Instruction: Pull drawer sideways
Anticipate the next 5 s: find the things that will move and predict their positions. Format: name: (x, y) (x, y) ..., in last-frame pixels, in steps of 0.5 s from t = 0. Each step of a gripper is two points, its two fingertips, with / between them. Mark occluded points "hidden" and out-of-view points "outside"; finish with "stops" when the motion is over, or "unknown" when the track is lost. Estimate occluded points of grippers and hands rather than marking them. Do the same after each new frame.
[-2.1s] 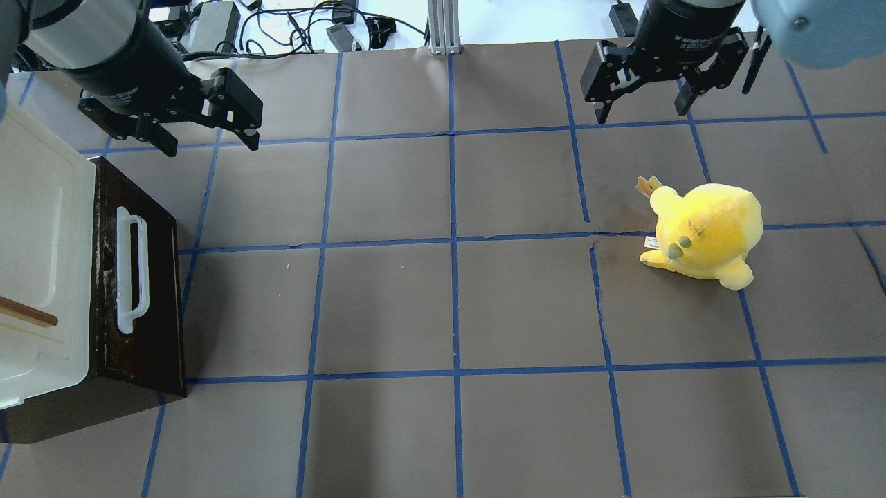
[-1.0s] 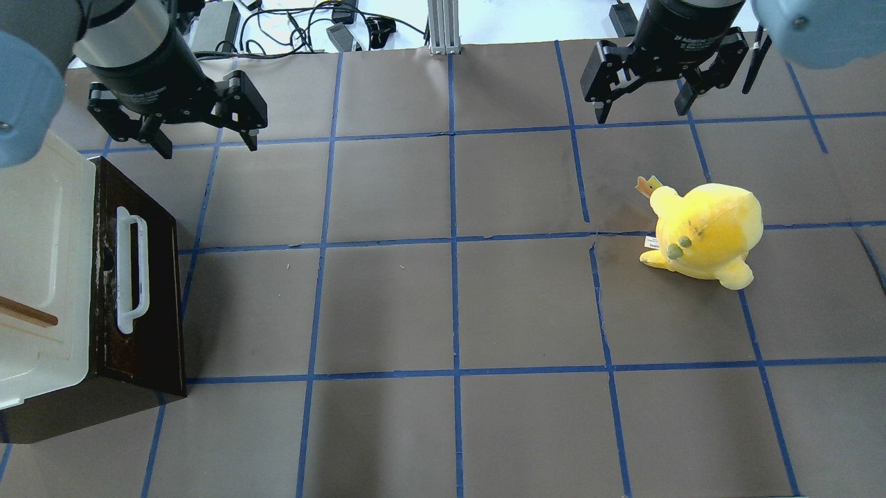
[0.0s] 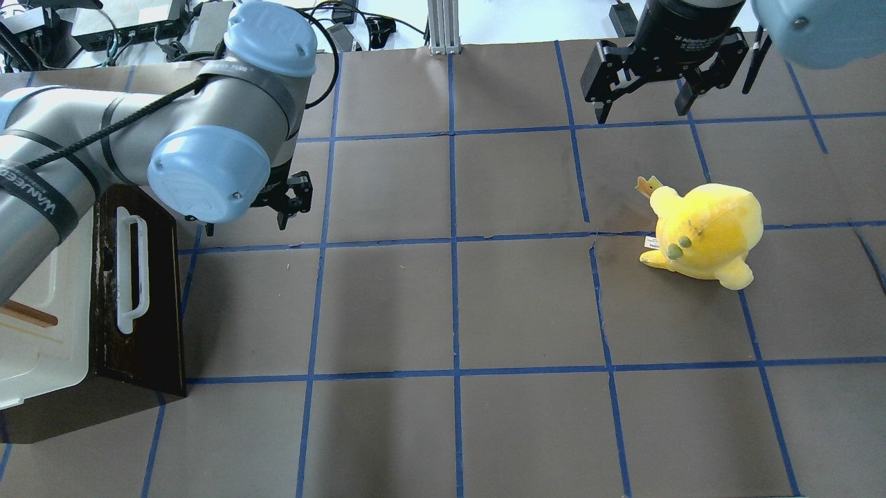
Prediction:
robot's left gripper: (214, 229)/(279, 222) (161, 254)/(224, 266) (142, 249)/(200, 270) (121, 241)/(176, 266) (119, 238)/(171, 264) (119, 229)/(167, 257) (124, 236)/(163, 259) (125, 241)/(157, 259) stops

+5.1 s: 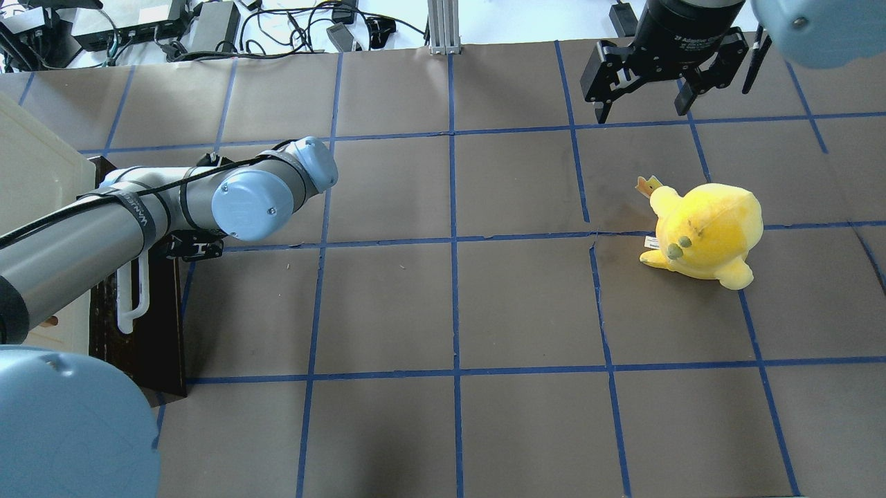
brown drawer with white handle: (91, 274) (91, 274) (91, 274) (91, 273) (93, 272) (100, 271) (113, 270) (125, 269) (137, 266) (146, 264) (151, 264)
robot's left gripper: (127, 244)/(150, 258) (129, 246)/(148, 257) (132, 247)/(145, 254) (132, 244)/(144, 251) (134, 243)/(146, 250) (143, 242)/(154, 248) (157, 242)/(168, 249) (174, 236)/(185, 243) (192, 231)/(203, 238) (196, 230)/(207, 237) (204, 227)/(215, 234)

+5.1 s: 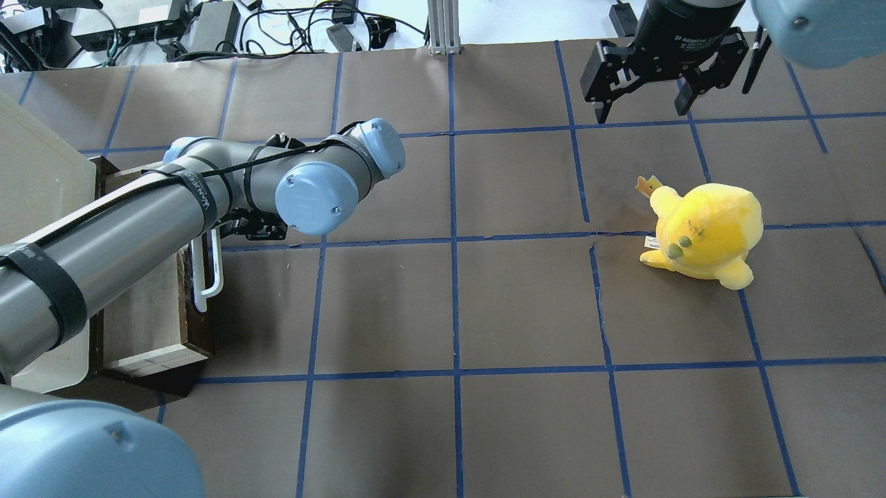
robot's left gripper: (204, 227)/(215, 234) (206, 227)/(217, 234) (209, 227)/(220, 234) (205, 226)/(222, 237) (192, 201)/(239, 231) (212, 161)/(269, 190) (192, 130)/(263, 149) (173, 129)/(249, 136) (169, 140)/(241, 142) (171, 149)/(243, 150) (160, 166)/(233, 165)

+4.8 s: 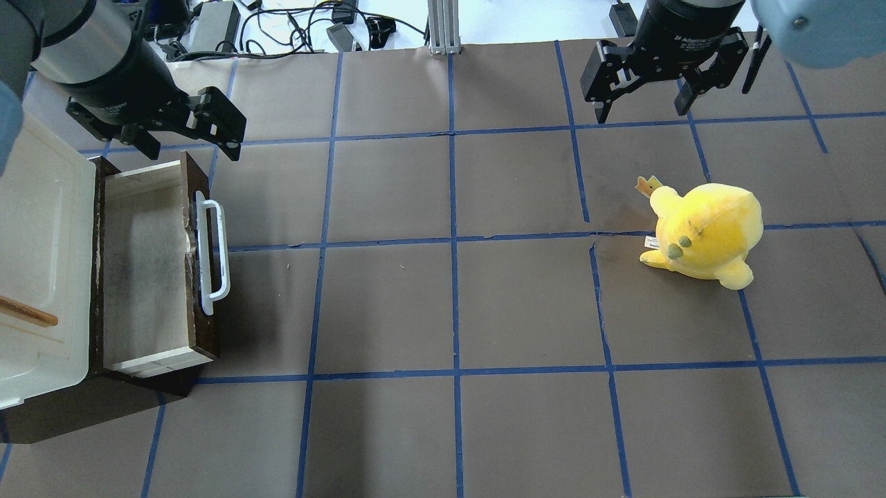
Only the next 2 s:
robot's left gripper: (160, 159)/(233, 159) (164, 169)/(236, 166) (159, 161)/(231, 158) (158, 143)/(230, 139) (159, 142)/(230, 139)

